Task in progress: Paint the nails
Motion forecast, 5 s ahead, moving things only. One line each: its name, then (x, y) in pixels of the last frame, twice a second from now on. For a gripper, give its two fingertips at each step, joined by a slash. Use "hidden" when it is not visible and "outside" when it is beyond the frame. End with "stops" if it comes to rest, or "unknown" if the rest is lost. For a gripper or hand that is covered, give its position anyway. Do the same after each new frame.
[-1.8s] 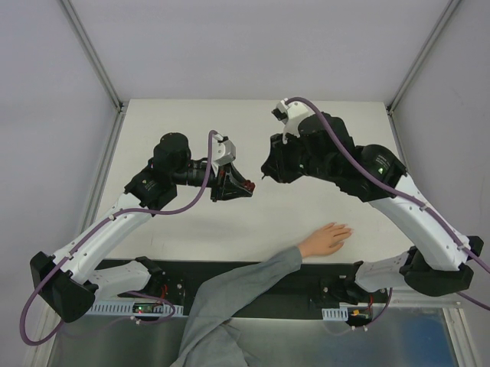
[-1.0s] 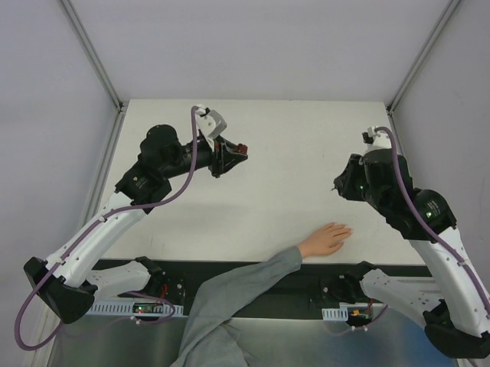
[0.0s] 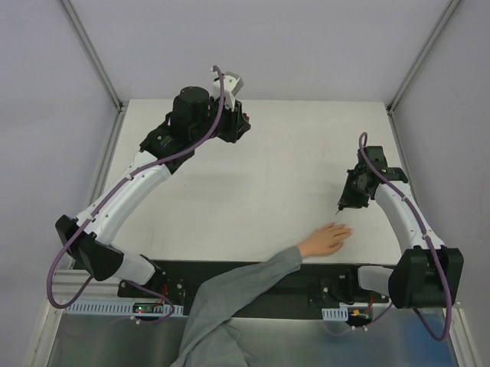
robot's right gripper: (341, 204)/(344, 205) (340, 211)/(343, 212) stops

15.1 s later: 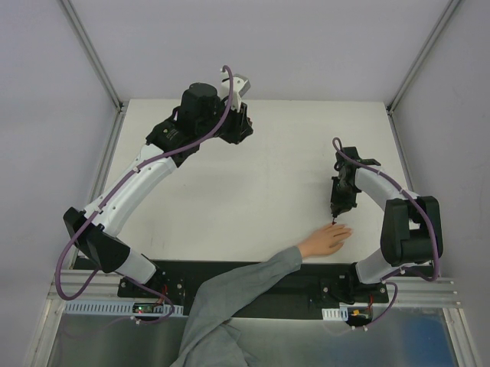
red nail polish bottle: (248, 124) (247, 125) (247, 125) (247, 125) (247, 126) (246, 126) (244, 125) (236, 143) (242, 171) (245, 185) (246, 191)
black nail polish brush cap: (335, 214) (337, 215) (338, 216) (338, 217) (337, 215) (339, 208) (343, 199) (325, 182) (304, 186) (273, 180) (257, 179)
robot's left gripper: (250, 127)/(253, 129) (249, 127)/(252, 129) (249, 128)/(252, 130) (248, 128)/(252, 130) (248, 128)/(251, 130) (248, 129)/(251, 131) (246, 127)/(250, 129) (239, 140)/(242, 142) (245, 175)/(247, 178) (250, 186)/(251, 190) (251, 192)/(252, 196)
robot's right gripper: (334, 212)/(338, 213) (336, 213)/(340, 214) (337, 214)/(341, 215) (337, 216)/(341, 217) (337, 212)/(340, 213) (339, 212)/(342, 213) (342, 196)/(346, 197) (327, 174)/(330, 174) (306, 183)/(310, 182) (266, 170)/(270, 168) (254, 175)/(258, 173)

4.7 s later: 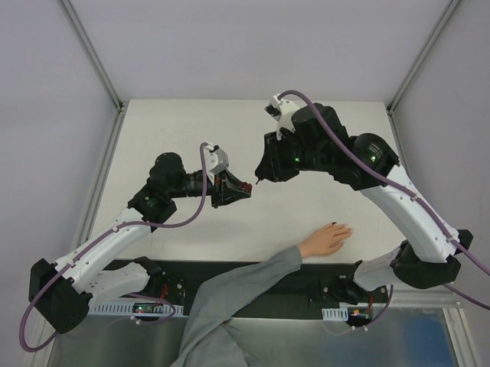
black nail polish brush cap: (260, 177) (255, 180) (252, 180) (249, 179) (248, 180) (248, 183) (248, 184) stops
robot's right gripper: (258, 171)/(261, 170) (252, 175)/(256, 174) (250, 174)/(253, 173) (245, 174)/(249, 172) (247, 175)/(250, 174) (245, 178)/(249, 176) (245, 179)/(249, 178) (245, 179)/(248, 178) (244, 180)/(247, 179) (243, 182)/(247, 181) (242, 186)/(245, 184)

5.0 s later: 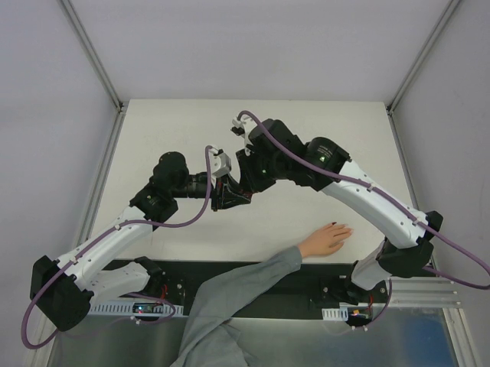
red nail polish bottle: (246, 194) (245, 197) (245, 197) (247, 206) (248, 212) (247, 213) (241, 203) (242, 198) (244, 204) (245, 213) (239, 204)
black nail polish brush cap: (247, 187) (246, 190) (246, 190) (249, 199) (249, 204) (248, 206) (242, 195) (243, 191) (245, 196) (246, 205) (240, 197)
robot's left gripper: (251, 195)/(252, 199) (249, 200)/(250, 204) (251, 195)/(251, 199) (255, 206)/(254, 210) (253, 214)/(252, 218) (253, 215)/(251, 219) (244, 198)/(245, 202) (238, 189)/(240, 193) (252, 206)/(251, 210) (251, 215)/(249, 219) (248, 209)/(248, 214)
robot's right gripper: (242, 185)/(245, 184) (241, 191)/(244, 189) (239, 190)/(253, 184) (253, 203)/(266, 185) (248, 205)/(251, 193) (247, 202)/(247, 201) (241, 191)/(241, 191) (232, 187)/(242, 184) (254, 200)/(266, 183) (244, 207)/(248, 196) (241, 203)/(242, 201)

